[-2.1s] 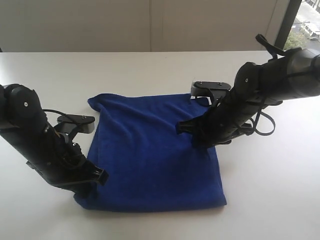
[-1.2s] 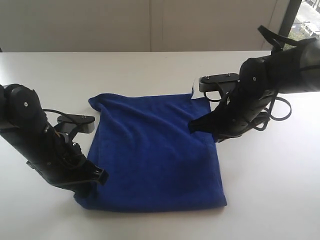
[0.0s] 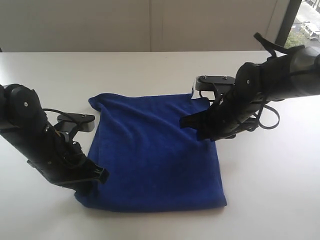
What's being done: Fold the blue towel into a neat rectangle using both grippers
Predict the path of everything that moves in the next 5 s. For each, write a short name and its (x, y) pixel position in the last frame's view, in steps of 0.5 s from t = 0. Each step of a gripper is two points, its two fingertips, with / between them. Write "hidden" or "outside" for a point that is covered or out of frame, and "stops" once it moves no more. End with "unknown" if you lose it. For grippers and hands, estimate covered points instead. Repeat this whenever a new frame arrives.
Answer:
robot's left gripper: (86, 190)/(89, 190) (86, 189)/(89, 190) (86, 189)/(89, 190) (86, 189)/(89, 190) (86, 189)/(89, 190) (86, 189)/(89, 190) (81, 180)/(83, 181) (81, 180)/(83, 181) (81, 178)/(84, 178) (58, 178)/(61, 178) (37, 182)/(72, 183)
robot's right gripper: (196, 137)/(210, 138) (192, 145)/(206, 145) (197, 139)/(200, 139) (203, 134)/(203, 134) (218, 134)/(218, 134) (218, 140)/(219, 140) (219, 147)/(219, 147) (210, 135)/(224, 133) (208, 143)/(208, 143) stops

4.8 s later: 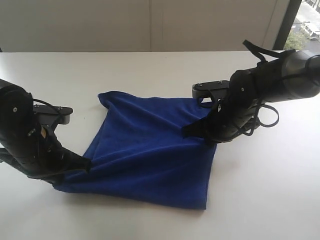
robot's left gripper: (56, 180)/(59, 180) (36, 173)/(82, 175) (72, 153)/(92, 153) (80, 155)/(105, 157) (82, 162)/(100, 164) (88, 164)/(92, 165) (87, 160)/(90, 161) (79, 164)/(82, 165) (70, 163)/(73, 163) (60, 158)/(81, 160) (58, 132)/(91, 131)
robot's right gripper: (208, 143)/(208, 143) (208, 143)/(208, 143) (208, 143)/(208, 143) (208, 143)/(208, 143) (208, 143)/(208, 143) (208, 143)/(208, 143) (208, 143)/(209, 143) (209, 143)/(209, 143) (209, 143)/(209, 143) (209, 141)/(209, 141) (205, 98)/(218, 98)

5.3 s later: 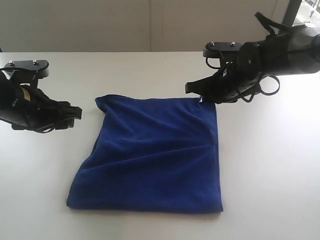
robot's left gripper: (43, 124)/(75, 121) (45, 124)/(76, 120) (48, 130)/(79, 127) (48, 130)/(79, 127) (48, 130)/(79, 126) (63, 115)/(93, 112) (106, 86)/(115, 85) (122, 95)/(124, 95) (127, 101)/(129, 101) stops
robot's right gripper: (203, 99)/(215, 99) (191, 93)/(203, 94) (197, 98)/(197, 99) (214, 84)/(215, 84) (212, 103)/(218, 103) (214, 98)/(228, 97) (211, 128)/(211, 128) (205, 159)/(206, 159) (201, 169)/(201, 169) (215, 200)/(216, 200) (219, 192)/(219, 192)

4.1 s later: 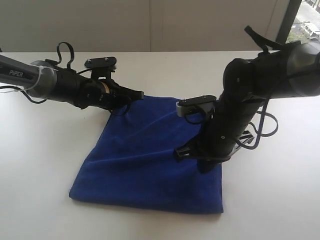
blue towel: (158, 155) (158, 155) (158, 156) (158, 157) (159, 152) (155, 149) stops
robot's left gripper: (127, 101)/(129, 101) (127, 101)/(129, 101) (124, 100)/(125, 99) (138, 111)/(140, 111) (132, 111)/(133, 111) (120, 105)/(122, 105) (130, 87)/(132, 86) (137, 93)/(139, 93) (136, 99)/(137, 98) (129, 82)/(130, 81) (90, 82)/(92, 83)
robot's right gripper: (201, 170)/(201, 170) (220, 206)/(220, 206) (216, 173)/(216, 173) (209, 131)/(210, 131) (218, 126)/(218, 126) (217, 117)/(218, 117) (205, 134)/(205, 134) (198, 169)/(198, 169) (202, 176)/(202, 176) (198, 157)/(198, 157) (206, 147)/(206, 147)

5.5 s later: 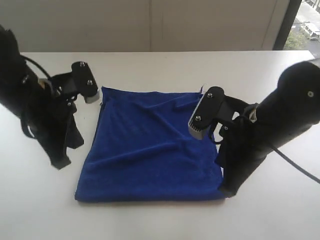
blue towel: (154, 148) (154, 148) (154, 148) (154, 148) (154, 148) (158, 153) (160, 157) (161, 158) (161, 158) (161, 156) (160, 151)
robot's left gripper: (78, 140)/(78, 142) (85, 167)/(85, 177) (96, 161)/(94, 195) (93, 180)/(90, 212) (88, 197)/(88, 200) (83, 187)/(83, 189) (86, 187)/(82, 211) (91, 197)/(83, 230) (92, 199)/(86, 229) (89, 207)/(88, 212) (87, 168)/(87, 172)
robot's right gripper: (219, 162)/(219, 162) (220, 192)/(221, 178) (221, 198)/(223, 168) (221, 209)/(222, 180) (221, 192)/(221, 191) (229, 189)/(229, 188) (231, 222)/(229, 193) (227, 229)/(225, 195) (227, 239)/(224, 209) (232, 218)/(232, 217) (233, 176)/(233, 175)

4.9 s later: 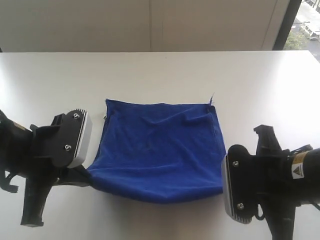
blue towel: (161, 152) (159, 144) (158, 135) (161, 139) (157, 147) (153, 147) (154, 145) (155, 141) (153, 138) stops
robot's left gripper: (86, 179)/(86, 184) (82, 111)/(83, 115) (89, 109)/(91, 113) (84, 149)/(85, 153) (79, 140)/(81, 144) (83, 131)/(85, 134) (99, 115)/(101, 118) (106, 106)/(108, 108) (104, 107)/(109, 112) (94, 83)/(114, 105) (114, 115)/(116, 116)
robot's right gripper: (237, 190)/(237, 189) (223, 129)/(223, 128) (223, 120)/(223, 119) (242, 144)/(242, 143) (238, 144)/(238, 144) (220, 133)/(220, 132) (211, 122)/(211, 121) (211, 112)/(211, 112) (202, 121)/(206, 110) (202, 111)/(210, 95) (216, 106)/(216, 106)

